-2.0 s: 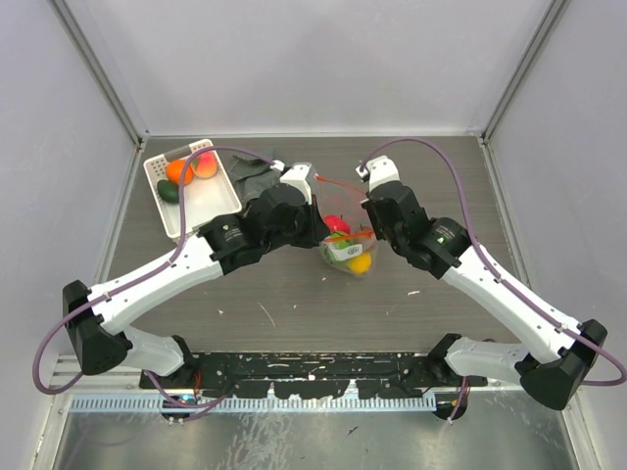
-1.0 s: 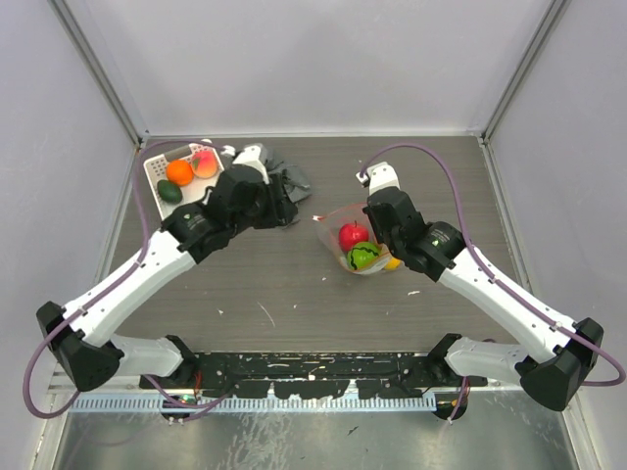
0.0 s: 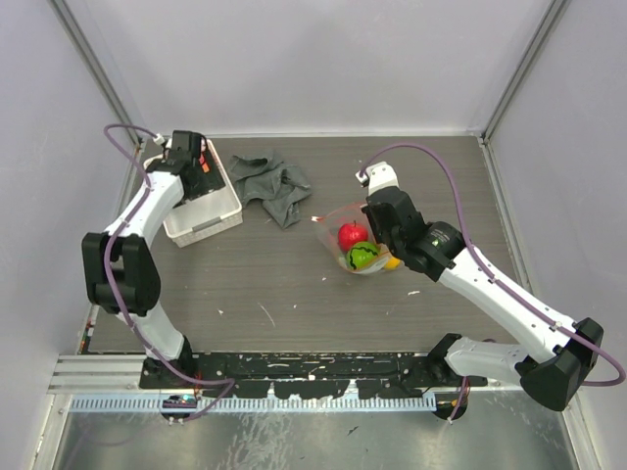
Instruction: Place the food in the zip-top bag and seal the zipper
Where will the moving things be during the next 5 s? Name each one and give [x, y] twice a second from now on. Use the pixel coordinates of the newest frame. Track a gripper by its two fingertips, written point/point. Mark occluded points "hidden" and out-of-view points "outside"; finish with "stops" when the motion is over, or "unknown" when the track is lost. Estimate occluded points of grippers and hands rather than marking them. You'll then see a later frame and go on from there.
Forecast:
dark green avocado: hidden [170, 193] [170, 194] [169, 193] hidden hidden hidden [253, 200] [301, 220] [336, 238] [346, 241]
robot's left gripper: [185, 201]/[216, 188] [162, 195]/[192, 183] [163, 202]/[189, 191] [161, 200]/[185, 190] [166, 201]/[182, 194] [173, 195]/[190, 186] [208, 201]/[223, 191] [248, 222]/[264, 214] [295, 244]/[309, 239] [332, 261]/[347, 257] [337, 259]/[353, 253]
robot's right gripper: [382, 218]/[382, 218] [381, 219]/[381, 219] [379, 222]/[379, 222] [378, 224]/[379, 224] [377, 225]/[377, 225] [375, 226]/[376, 226] stops

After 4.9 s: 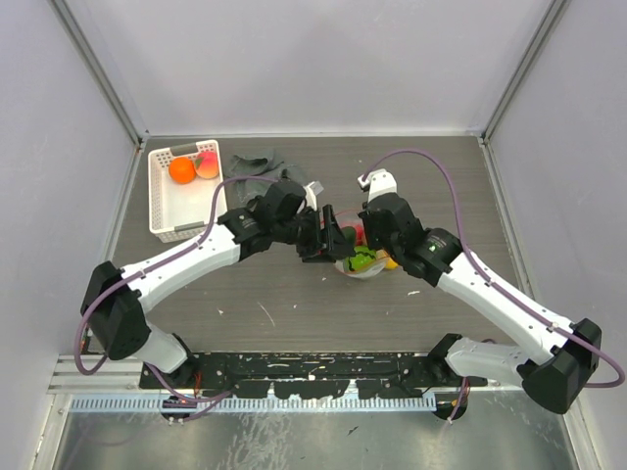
dark green avocado: [346, 240] [346, 252] [345, 263] [347, 264] [350, 268] [353, 270] [357, 272] [354, 270] stops
red apple: [354, 236] [351, 237] [350, 238] [349, 239] [347, 242] [347, 243] [347, 244] [343, 243] stops
robot's left gripper: [337, 260]/[353, 254] [333, 259]/[354, 250] [323, 255]/[347, 248] [276, 236]/[303, 228] [236, 228]/[265, 216] [194, 210]/[220, 189] [176, 189]/[199, 170] [167, 180]/[190, 164] [171, 178]/[192, 163] [177, 175]/[193, 164] [179, 188]/[193, 177]

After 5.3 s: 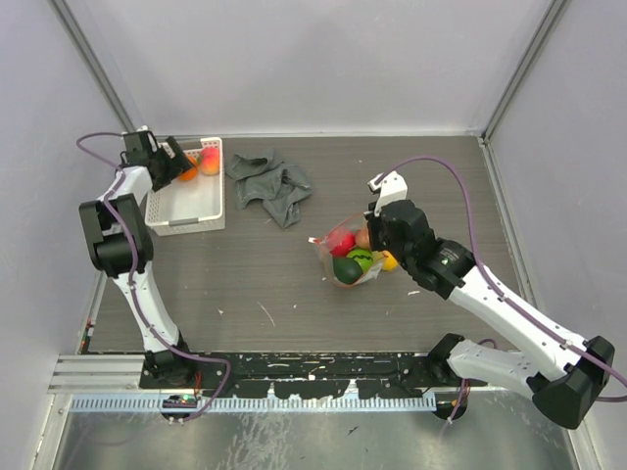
dark green avocado: [347, 270] [348, 268] [348, 268] [348, 268] [348, 268] [345, 269] [343, 270] [337, 269] [331, 269] hidden hidden
orange: [184, 167] [182, 167] [183, 170] [182, 170] [177, 177] [211, 188] [244, 203] [281, 227] [311, 242] [330, 247] [338, 247]
peach: [209, 162] [205, 162] [206, 165] [207, 168] [195, 167] [187, 165] stops
small green striped watermelon: [359, 260] [360, 260] [360, 260] [360, 260] [360, 260] [357, 260] [356, 259] [352, 260] [347, 262] [344, 266] [342, 269]
yellow lemon: [388, 259] [388, 260] [388, 260] [388, 260] [387, 260] [386, 260] [384, 261] [381, 264] [376, 266] [371, 269] [369, 272]
robot's left gripper: [170, 181]/[192, 166] [170, 170]/[192, 154] [176, 171]/[192, 158] [173, 175]/[190, 162] [165, 182]/[182, 164] [198, 190]/[217, 174] [233, 203]/[255, 194] [269, 218]/[291, 221] [308, 234]/[330, 247] [319, 240]/[343, 252] [326, 243]/[350, 256]
robot's right gripper: [370, 224]/[370, 224] [365, 226]/[366, 226] [365, 226]/[365, 226] [364, 226]/[365, 226] [363, 225]/[364, 225] [362, 226]/[363, 225] [361, 227]/[361, 227] [358, 229]/[358, 228] [350, 233]/[351, 233] [347, 234]/[347, 234] [345, 235]/[346, 235]

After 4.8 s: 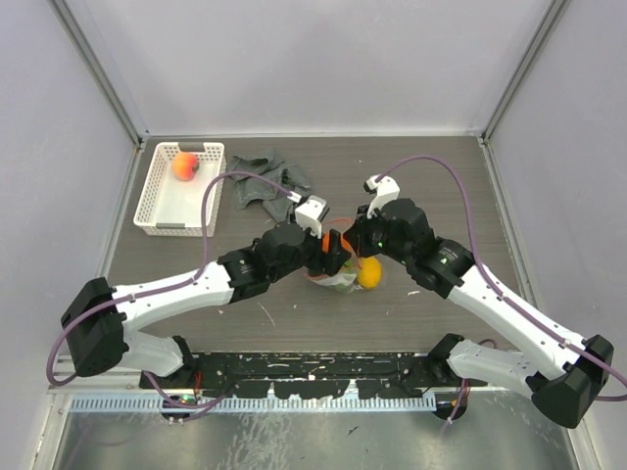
dark green avocado: hidden hidden [323, 272] [323, 271] [322, 270] [332, 272] [342, 273] [345, 270] [348, 267] stops
orange: [337, 247] [339, 248] [341, 249] [341, 248] [342, 248] [350, 247] [359, 247] [358, 244] stops
red apple: hidden hidden [326, 246] [326, 246] [326, 246] [333, 248] [341, 251] stops
small green striped watermelon: [342, 268] [342, 269] [343, 270] [342, 270] [342, 269] [349, 275] [356, 281] [358, 273] [360, 264] stops
yellow lemon: [368, 272] [369, 271] [370, 270] [370, 270] [370, 270] [376, 273] [383, 276] [384, 271] [385, 266] stops
robot's left gripper: [324, 241]/[348, 253] [321, 242]/[351, 258] [300, 240]/[332, 254] [284, 251]/[307, 257] [301, 262]/[306, 264] [312, 235]/[313, 235] [313, 250]/[314, 250] [316, 246]/[317, 246] [307, 238]/[318, 241] [251, 204]/[282, 201] [195, 183]/[225, 167]
robot's right gripper: [345, 235]/[346, 235] [345, 237]/[346, 236] [346, 237]/[346, 237] [345, 236]/[346, 236] [347, 235]/[348, 235] [373, 224]/[374, 224] [383, 229]/[384, 229] [385, 228]/[386, 227] [374, 224]/[375, 224] stops

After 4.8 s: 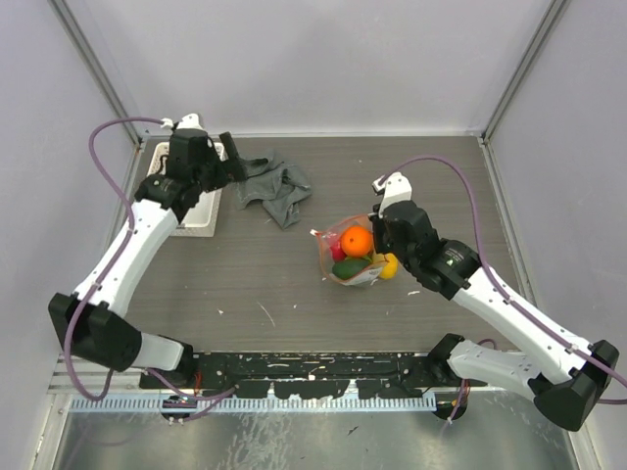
dark green avocado: [350, 267] [352, 270] [354, 272] [356, 270] [356, 269] [356, 269] [355, 270] [348, 271] [339, 269] stops
peach: hidden [184, 166] [186, 167] [186, 168] [186, 168] [184, 173] [194, 175] [220, 177] [248, 189] [287, 220] [316, 245]
small green striped watermelon: [362, 261] [362, 261] [364, 261] [364, 262] [363, 262] [363, 262] [363, 263] [358, 264] [352, 265] stops
robot's left gripper: [210, 179]/[243, 167] [176, 187]/[200, 165] [174, 186]/[192, 162] [176, 180]/[192, 156] [180, 178]/[192, 160] [178, 186]/[191, 168] [188, 184]/[203, 165] [213, 187]/[230, 170] [242, 195]/[260, 184] [281, 223]/[299, 224] [313, 247]/[331, 255]
robot's right gripper: [376, 227]/[376, 227] [374, 225]/[375, 224] [374, 227]/[375, 227] [371, 228]/[372, 227] [370, 228]/[370, 227] [368, 229]/[369, 228] [366, 228]/[366, 228] [361, 230]/[362, 230] [356, 230]/[357, 230] [354, 232]/[354, 232] [352, 233]/[353, 233]

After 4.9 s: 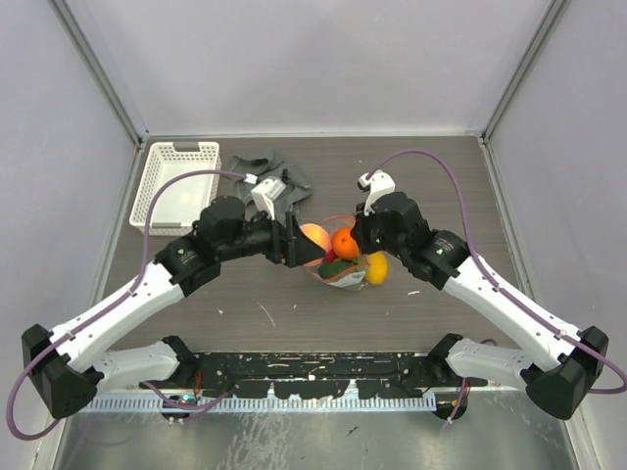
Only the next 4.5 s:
clear zip-top bag with orange zipper: [345, 254] [346, 255] [345, 256] [344, 256] [344, 256] [340, 256] [329, 256] [319, 256] stops
dark green avocado: [336, 269] [336, 270] [336, 272] hidden hidden hidden hidden [312, 279] stops
orange: [347, 244] [347, 244] [346, 244] [345, 244] [344, 245] [341, 245] [329, 244] [320, 243] [321, 248] [322, 251]
peach: [312, 244] [328, 248] [326, 248] [326, 253] [325, 259] [323, 258] [315, 254] [308, 250] [305, 254] [303, 257]
red apple: [334, 251] hidden hidden hidden hidden hidden hidden [289, 257] hidden hidden
small green striped watermelon: [350, 265] [350, 267] [349, 269] [348, 270] [347, 270] [342, 271] [322, 277] [305, 281] [310, 283] [313, 285]
yellow lemon: [375, 268] [374, 269] [373, 270] [373, 270] [373, 270] [369, 272] [349, 278] [333, 283] [338, 283] [342, 283]
robot's left gripper: [305, 244]/[323, 251] [321, 249]/[342, 257] [315, 248]/[339, 256] [311, 246]/[340, 256] [290, 237]/[318, 244] [298, 246]/[311, 249] [300, 250]/[301, 251] [290, 242]/[291, 242] [287, 250]/[288, 250] [284, 248]/[285, 248]
robot's right gripper: [352, 233]/[353, 233] [351, 234]/[352, 233] [350, 235]/[350, 235] [348, 236]/[349, 236] [348, 236]/[349, 236] [348, 236]/[348, 236] [351, 235]/[351, 234] [354, 232]/[355, 232] [343, 241]/[356, 237] [350, 258]/[352, 257]

